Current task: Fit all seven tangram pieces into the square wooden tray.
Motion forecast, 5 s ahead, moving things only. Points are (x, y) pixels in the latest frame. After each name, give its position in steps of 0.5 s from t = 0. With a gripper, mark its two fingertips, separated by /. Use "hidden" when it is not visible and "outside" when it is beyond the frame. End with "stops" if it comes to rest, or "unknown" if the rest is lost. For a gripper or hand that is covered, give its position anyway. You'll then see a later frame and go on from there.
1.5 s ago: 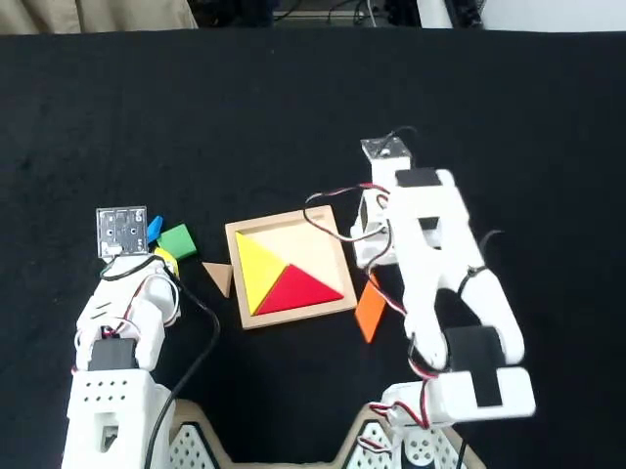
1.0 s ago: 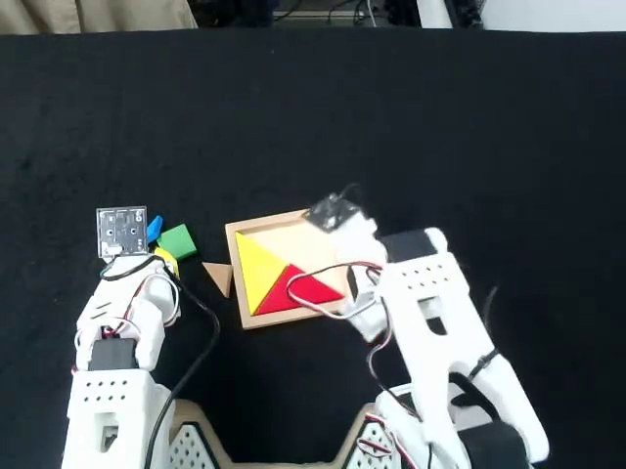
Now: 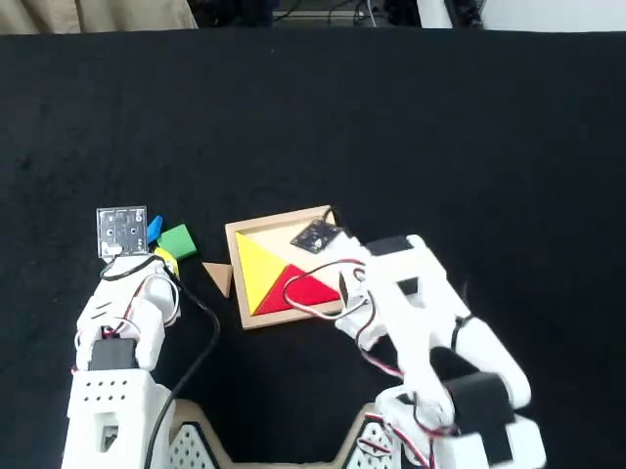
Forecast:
orange parallelogram: hidden hidden (374, 283) (372, 275) (369, 265) (334, 249) (324, 260) (323, 267) (330, 271) (333, 270) (335, 268)
square wooden tray: (291, 267) (291, 267) (291, 267) (291, 266) (291, 265) (291, 267) (291, 267) (296, 266) (303, 266) stops
large yellow triangle: (258, 270) (258, 270) (258, 270) (258, 270) (258, 270) (258, 270) (258, 270) (262, 268) (270, 266) stops
right gripper: (352, 320)/(379, 307) (357, 308)/(382, 295) (361, 295)/(385, 283) (360, 283)/(383, 271) (357, 272)/(380, 260) (322, 257)/(345, 244) (309, 266)/(334, 253) (307, 271)/(332, 258) (312, 272)/(335, 260) (313, 264)/(335, 254) (312, 255)/(334, 246)

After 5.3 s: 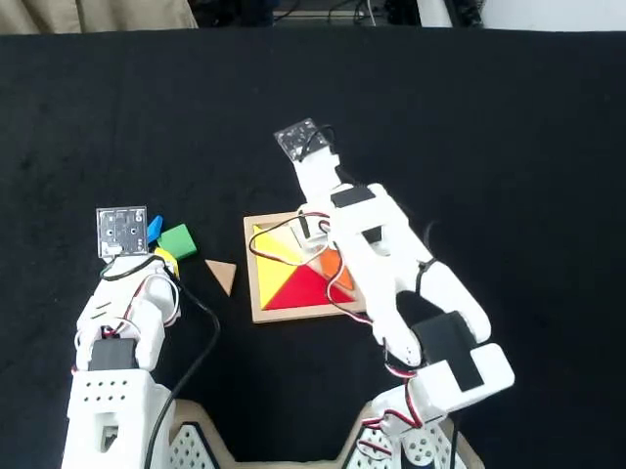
left gripper: (147, 276)/(164, 272) (147, 276)/(164, 272) (147, 276)/(164, 272) (140, 272)/(158, 270) (134, 259)/(154, 262) (140, 273)/(162, 276) (140, 273)/(167, 283) (140, 273)/(172, 290) (141, 273)/(174, 290) (142, 272)/(174, 286) (145, 270)/(173, 282)
right gripper: (312, 250)/(334, 241) (313, 257)/(333, 248) (327, 280)/(346, 270) (329, 274)/(349, 264) (332, 278)/(351, 270) stops

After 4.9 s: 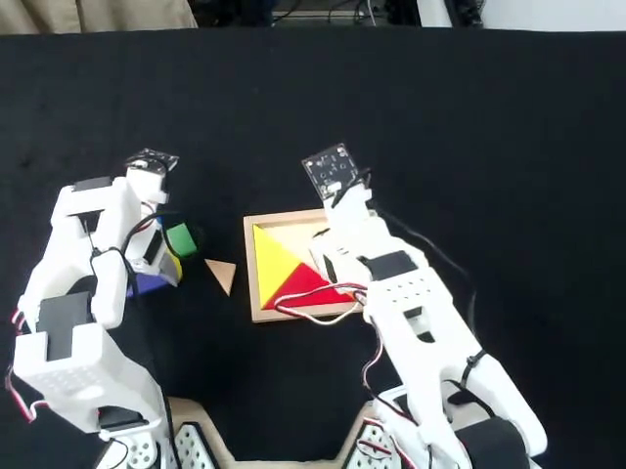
purple triangle: (147, 280) (148, 287) (149, 291) (152, 295) stops
left gripper: (144, 271)/(174, 282) (148, 268)/(171, 281) (151, 262)/(173, 277) (155, 256)/(176, 272) (130, 261)/(147, 284) (122, 267)/(134, 300) (139, 275)/(148, 321) (150, 280)/(158, 326) (150, 280)/(157, 325) (150, 280)/(157, 322) (150, 280)/(158, 319)

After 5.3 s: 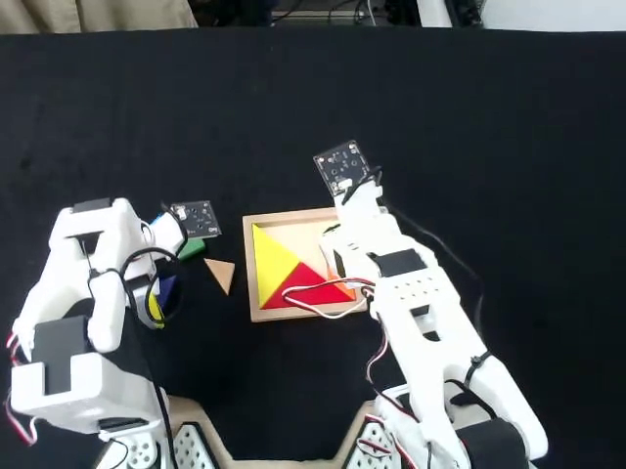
purple triangle: (155, 294) (160, 294) hidden hidden hidden (328, 226) (330, 221) stops
left gripper: (152, 279)/(158, 318) (155, 283)/(159, 313) (193, 266)/(203, 285) (254, 232)/(275, 232) (308, 232)/(333, 224) (315, 237)/(336, 216) (319, 234)/(349, 205) (305, 221)/(345, 182) (187, 210)/(219, 179) (103, 232)/(128, 212) (121, 256)/(139, 242)
right gripper: (339, 278)/(359, 270) (339, 278)/(359, 270) (365, 269)/(384, 265) (407, 256)/(427, 257) (421, 250)/(441, 253) (431, 251)/(450, 255) (432, 251)/(452, 255) (432, 251)/(452, 255) (418, 248)/(437, 250) (389, 232)/(409, 231) (367, 210)/(386, 208)

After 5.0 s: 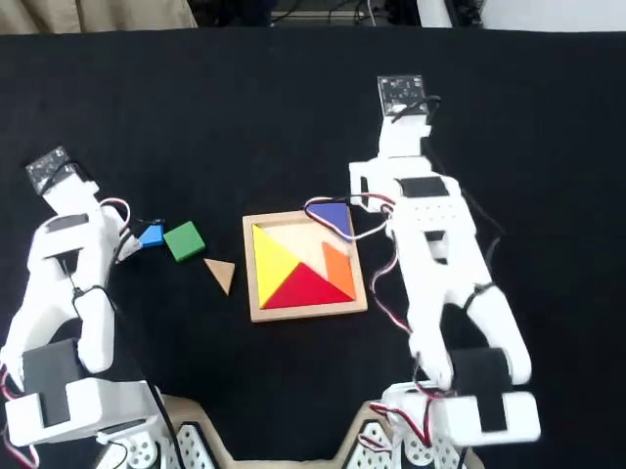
purple triangle: (332, 218) (332, 218) (332, 218) (332, 219) (332, 222) (335, 231) (335, 235) (335, 235) (330, 233) (326, 230) (327, 228)
left gripper: (121, 256)/(139, 242) (121, 256)/(139, 241) (127, 254)/(144, 241) (128, 253)/(145, 241) (128, 253)/(145, 241) (128, 253)/(145, 241) (128, 253)/(145, 241) (128, 253)/(145, 241) (128, 253)/(145, 241) (133, 255)/(150, 245) (144, 260)/(162, 253)
right gripper: (367, 210)/(386, 208) (342, 209)/(361, 205) (334, 215)/(352, 210) (334, 223)/(353, 218) (324, 217)/(342, 212) (323, 224)/(341, 218) (337, 238)/(355, 233) (342, 242)/(360, 237) (339, 248)/(357, 243) (335, 256)/(354, 250) (334, 265)/(353, 258)

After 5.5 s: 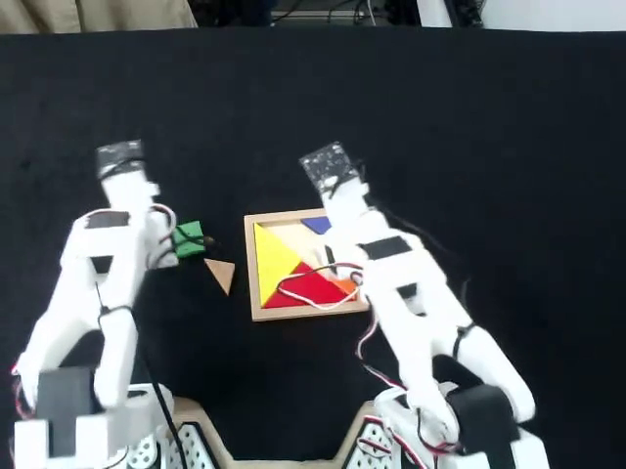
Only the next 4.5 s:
left gripper: (155, 266)/(174, 262) (192, 275)/(216, 272) (205, 278)/(226, 281) (201, 273)/(215, 284) (200, 270)/(214, 285) (197, 276)/(211, 297) (199, 277)/(206, 304) (215, 277)/(214, 313) (228, 276)/(226, 305) (230, 278)/(228, 306)
right gripper: (334, 275)/(352, 267) (345, 269)/(364, 262) (345, 269)/(364, 263) (345, 271)/(364, 264) (350, 269)/(369, 262) stops

